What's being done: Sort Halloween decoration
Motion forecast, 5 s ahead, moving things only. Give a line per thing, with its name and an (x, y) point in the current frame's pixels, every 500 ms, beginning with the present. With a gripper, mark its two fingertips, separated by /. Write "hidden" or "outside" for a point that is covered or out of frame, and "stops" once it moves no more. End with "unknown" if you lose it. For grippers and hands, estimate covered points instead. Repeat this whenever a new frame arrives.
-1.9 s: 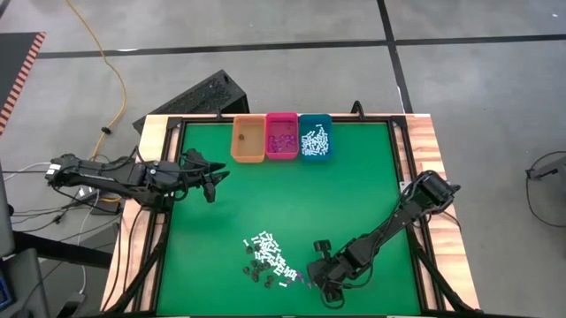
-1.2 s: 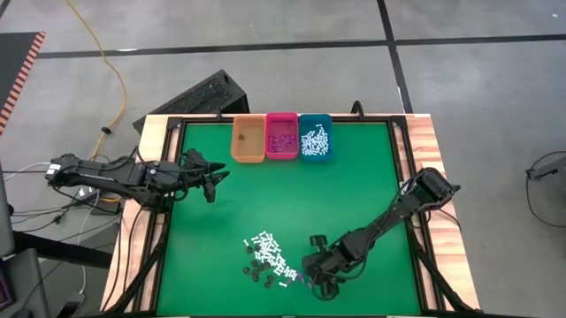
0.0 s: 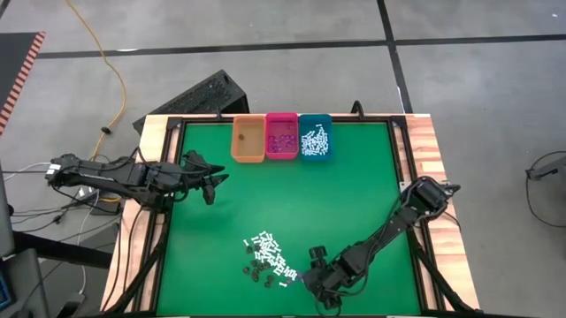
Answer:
robot's right gripper: (314, 285)/(312, 274) (312, 276)/(312, 275) (313, 249)/(313, 248) (291, 188)/(291, 188) (283, 139)/(284, 134) (286, 202)/(286, 193) (303, 268)/(302, 257) (308, 287)/(309, 276) (304, 286)/(306, 276) (309, 280)/(310, 275) (311, 272)/(311, 272)

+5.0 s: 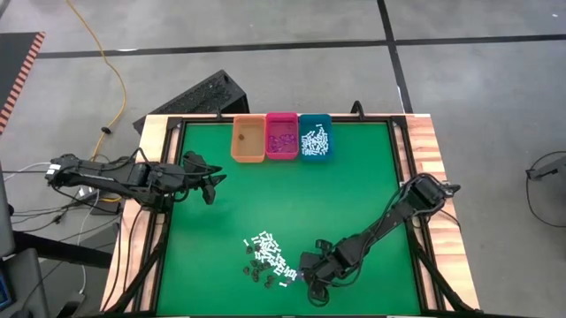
robot's right gripper: (311, 272)/(311, 272) (308, 238)/(308, 238) (310, 248)/(310, 236) (311, 244)/(311, 233) (311, 244)/(310, 233) (310, 243)/(309, 238) (297, 223)/(297, 223) (278, 153)/(278, 153) (277, 152)/(279, 142) (290, 247)/(287, 238) (301, 281)/(298, 270)

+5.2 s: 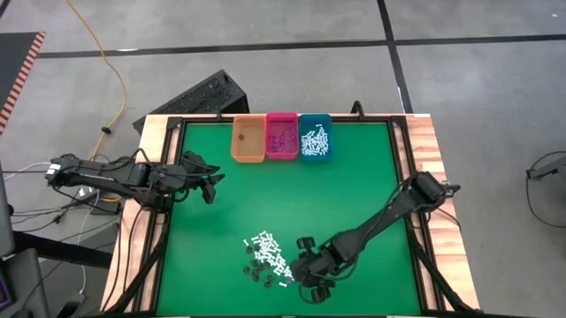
robot's right gripper: (302, 281)/(299, 270) (301, 279)/(299, 268) (301, 280)/(300, 272) (303, 270)/(303, 270) (298, 262)/(297, 258) (298, 273)/(296, 262) (296, 274)/(294, 264) (296, 271)/(295, 265) (294, 265)/(294, 264) (289, 237)/(289, 237) (282, 246)/(281, 238)

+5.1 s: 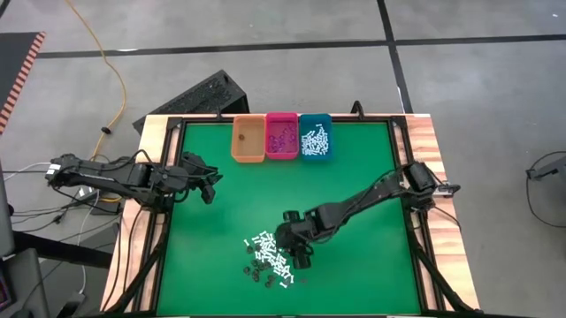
robot's right gripper: (285, 252)/(283, 242) (289, 250)/(288, 242) (287, 245)/(287, 244) (278, 217)/(278, 216) (276, 151)/(276, 150) (279, 165)/(280, 156) (297, 260)/(294, 252) (301, 285)/(298, 275) (304, 287)/(302, 278) (304, 287)/(303, 280) (301, 282)/(301, 282)

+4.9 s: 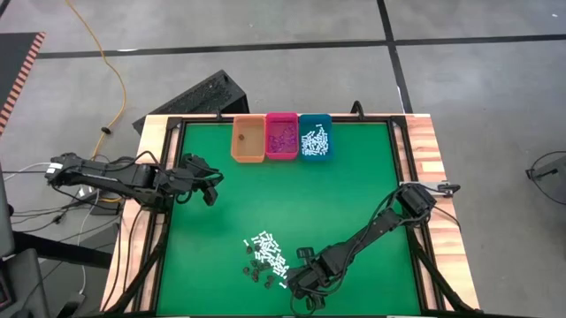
robot's right gripper: (301, 283)/(301, 283) (302, 265)/(302, 265) (296, 273)/(294, 266) (297, 283)/(294, 273) (297, 279)/(296, 274) (297, 266)/(297, 265) (289, 212)/(289, 212) (277, 149)/(277, 148) (277, 145)/(281, 135) (265, 222)/(262, 214) (274, 249)/(272, 239)

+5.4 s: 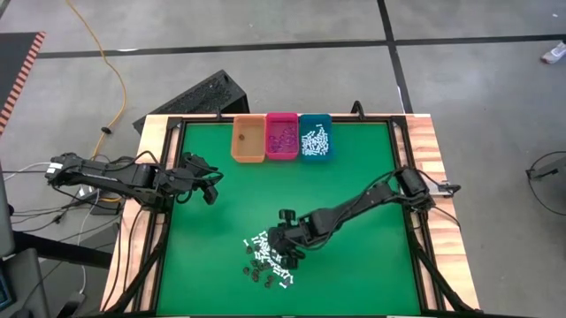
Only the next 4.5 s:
robot's right gripper: (275, 248)/(275, 238) (276, 247)/(277, 238) (277, 240)/(277, 239) (277, 219)/(277, 219) (302, 157)/(302, 157) (314, 135)/(317, 130) (291, 206)/(292, 197) (288, 248)/(289, 239) (289, 241)/(289, 240) (288, 228)/(288, 228)

